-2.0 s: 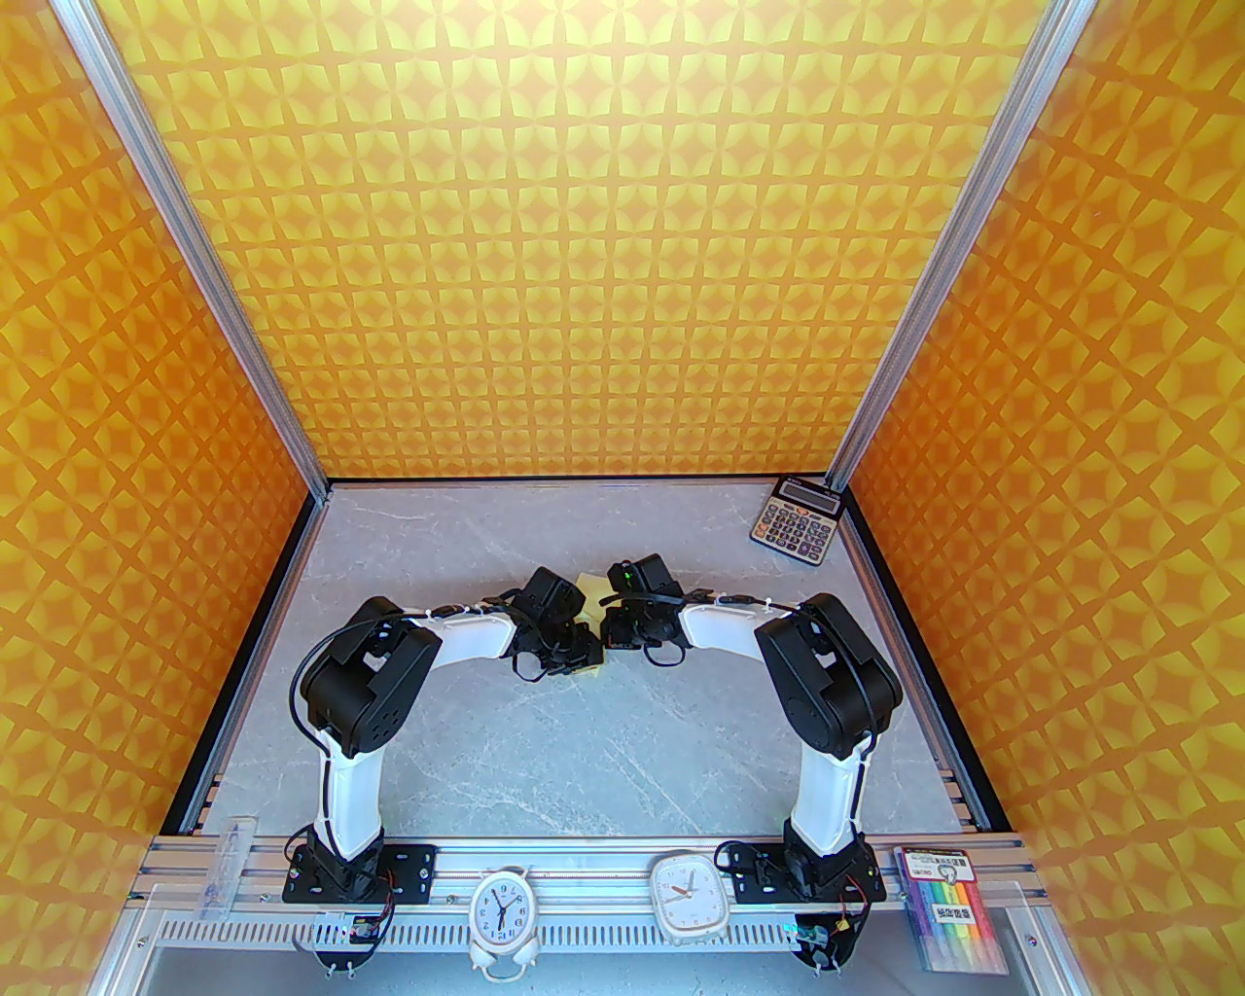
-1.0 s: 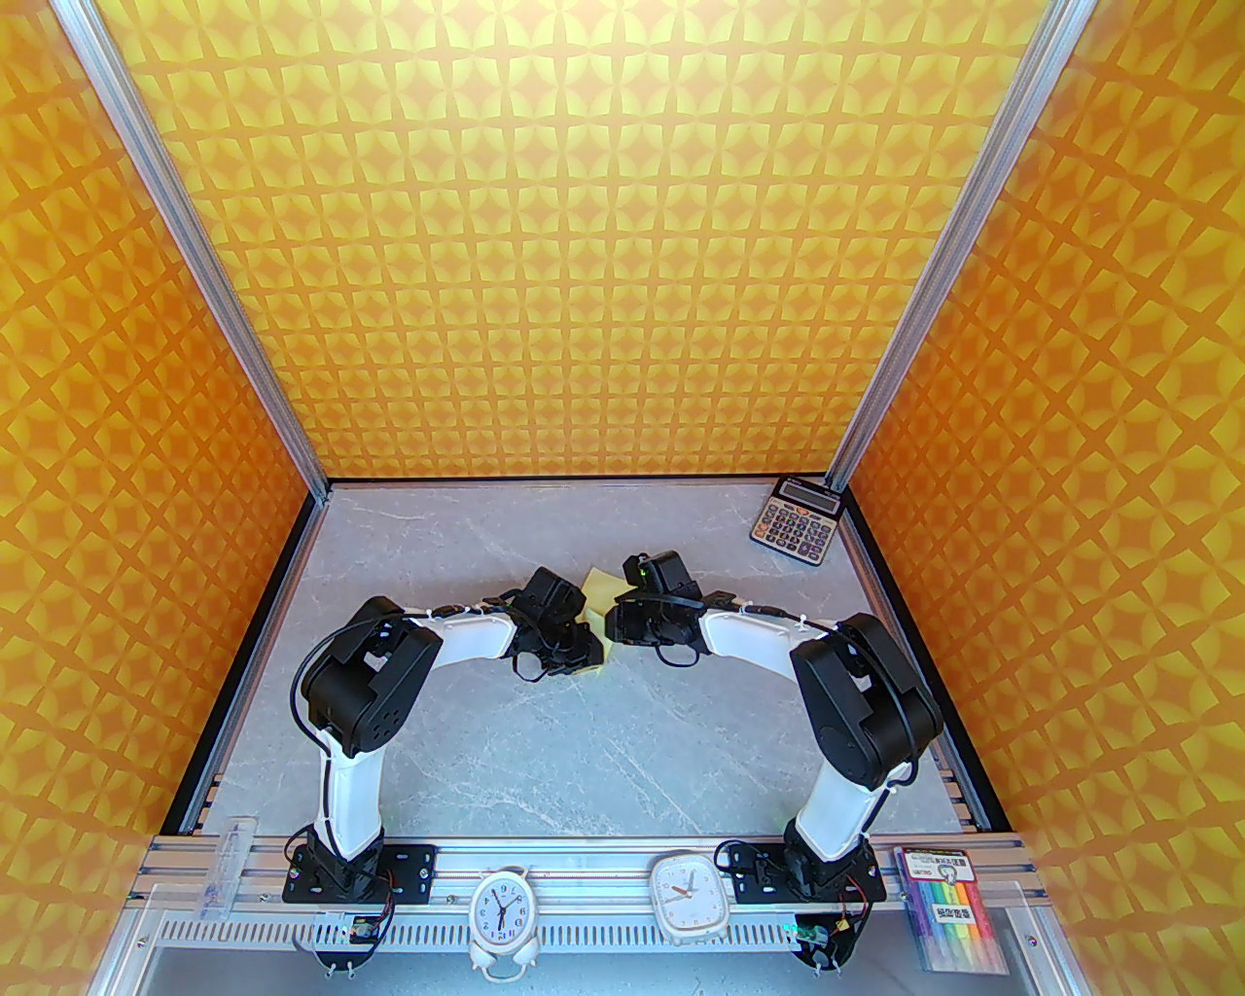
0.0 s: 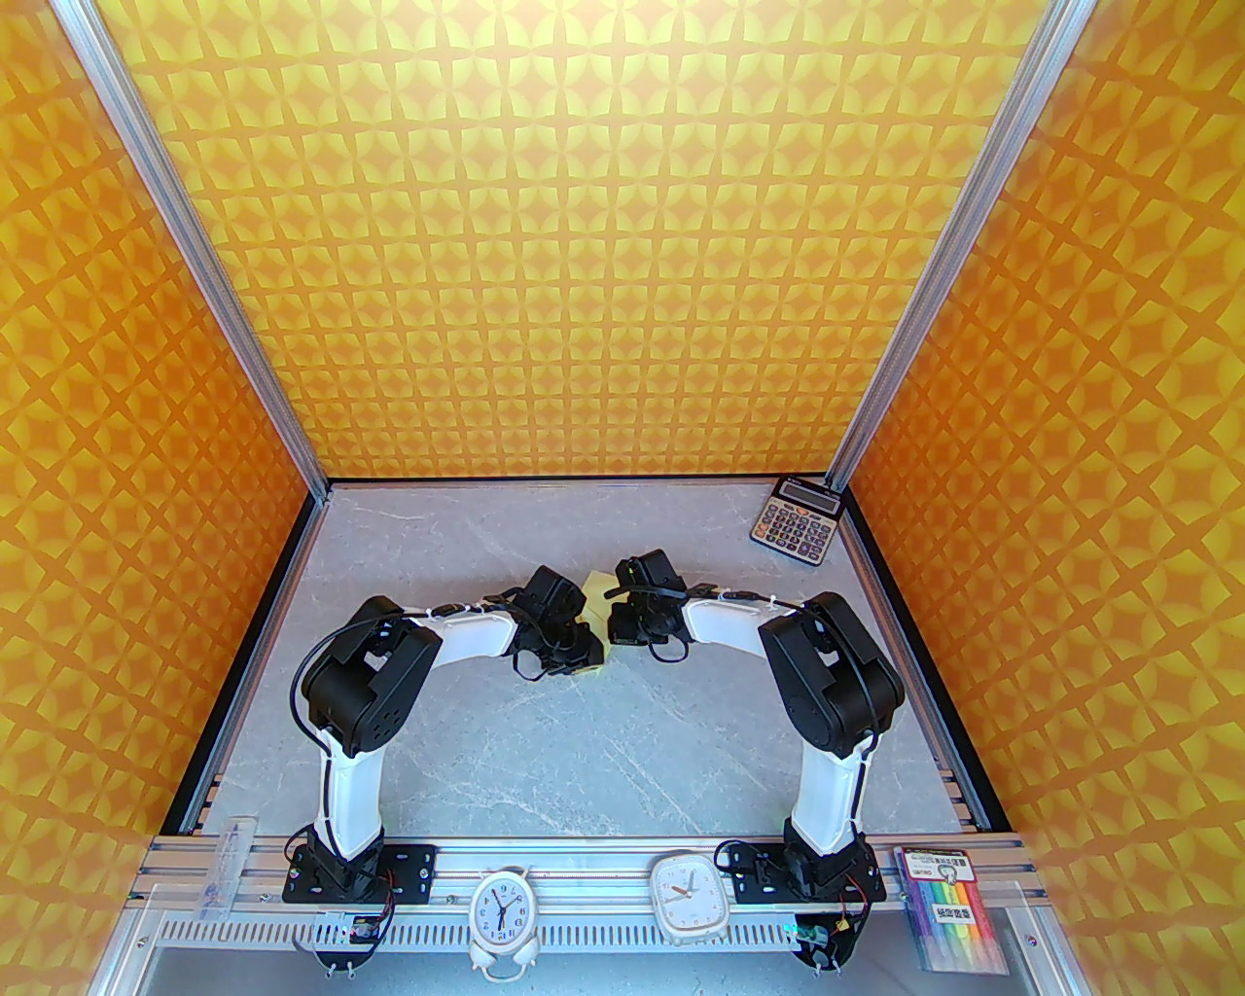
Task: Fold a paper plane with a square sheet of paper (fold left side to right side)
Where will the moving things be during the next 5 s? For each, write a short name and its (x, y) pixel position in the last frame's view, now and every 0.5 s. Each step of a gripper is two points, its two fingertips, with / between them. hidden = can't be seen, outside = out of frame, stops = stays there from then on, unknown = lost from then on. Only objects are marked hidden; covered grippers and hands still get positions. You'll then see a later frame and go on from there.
left gripper: (599, 661)/(595, 654) (597, 640)/(595, 632) (599, 646)/(595, 638) (599, 648)/(595, 640) (599, 648)/(595, 640) (599, 648)/(595, 640) (595, 628)/(593, 621) (591, 626)/(589, 619) (590, 620)/(588, 612) stops

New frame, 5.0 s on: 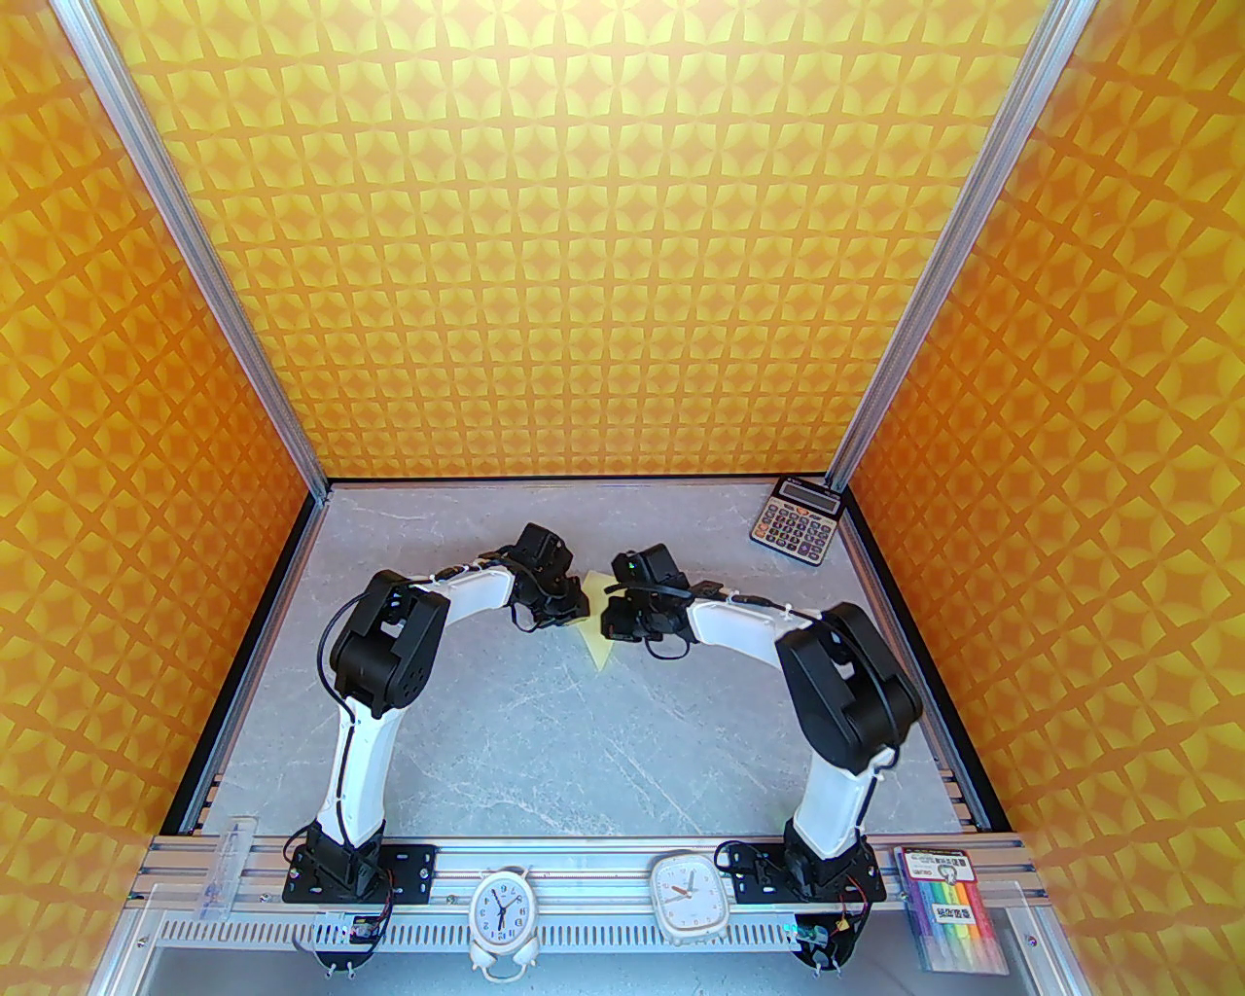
left gripper: (588, 613)/(586, 605) (588, 613)/(586, 605) (586, 613)/(584, 605) (584, 611)/(582, 604) (583, 610)/(581, 602) (575, 603)/(573, 596) (550, 586)/(548, 578) (567, 605)/(565, 597) (580, 613)/(578, 605) (585, 615)/(584, 607) (588, 619)/(587, 610)
right gripper: (603, 630)/(603, 621) (584, 646)/(584, 636) (597, 673)/(597, 663) (596, 665)/(596, 655) (594, 656)/(594, 647) (594, 650)/(594, 641) (598, 651)/(598, 642) (605, 641)/(605, 631) stops

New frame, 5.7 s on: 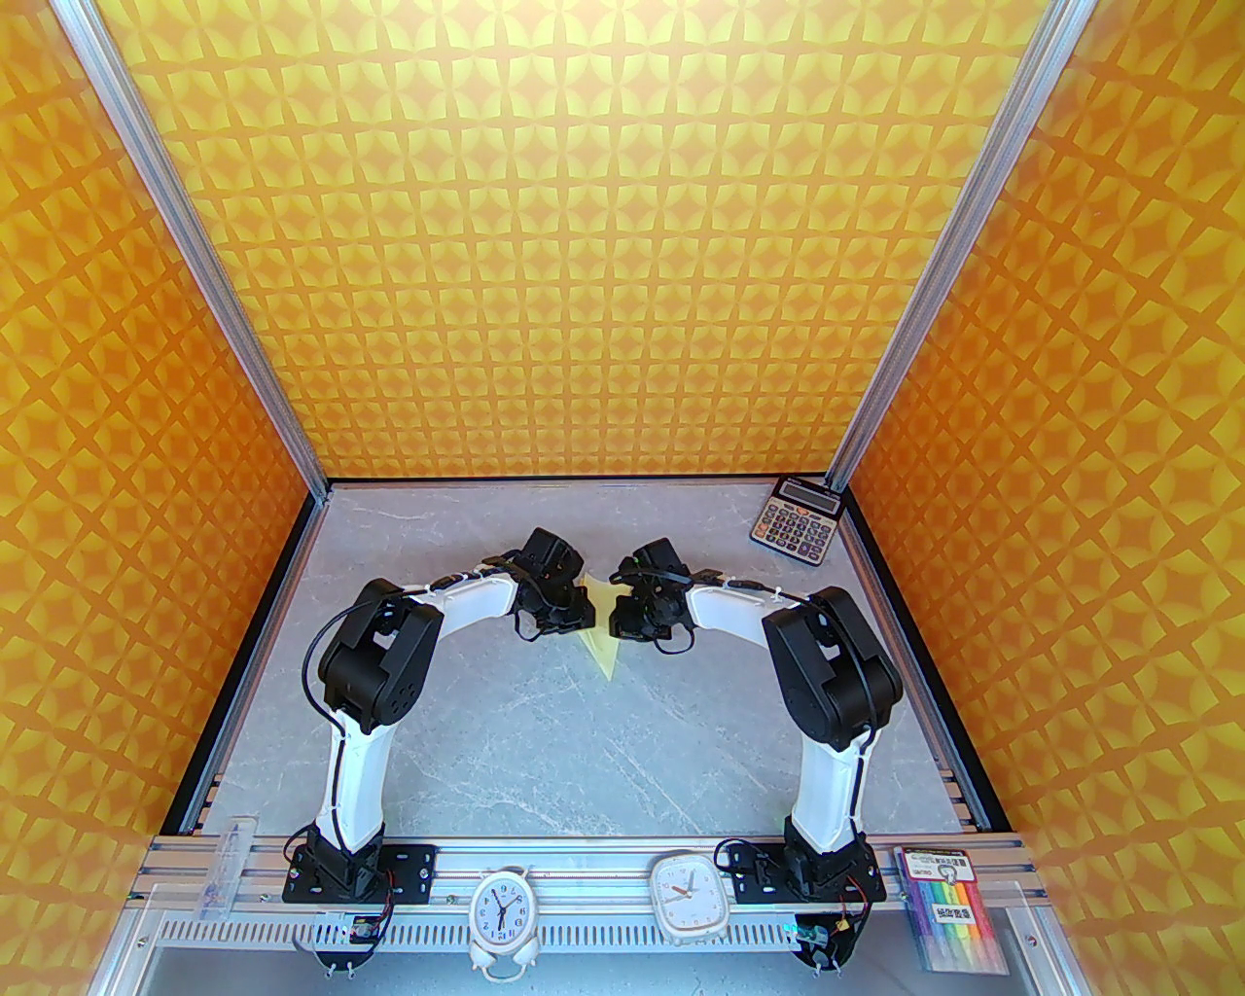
left gripper: (591, 624)/(591, 615) (591, 624)/(589, 615) (589, 626)/(588, 617) (595, 624)/(593, 615) (599, 617)/(597, 607) (603, 609)/(601, 599) (607, 601)/(605, 591) (607, 606)/(605, 596) stops

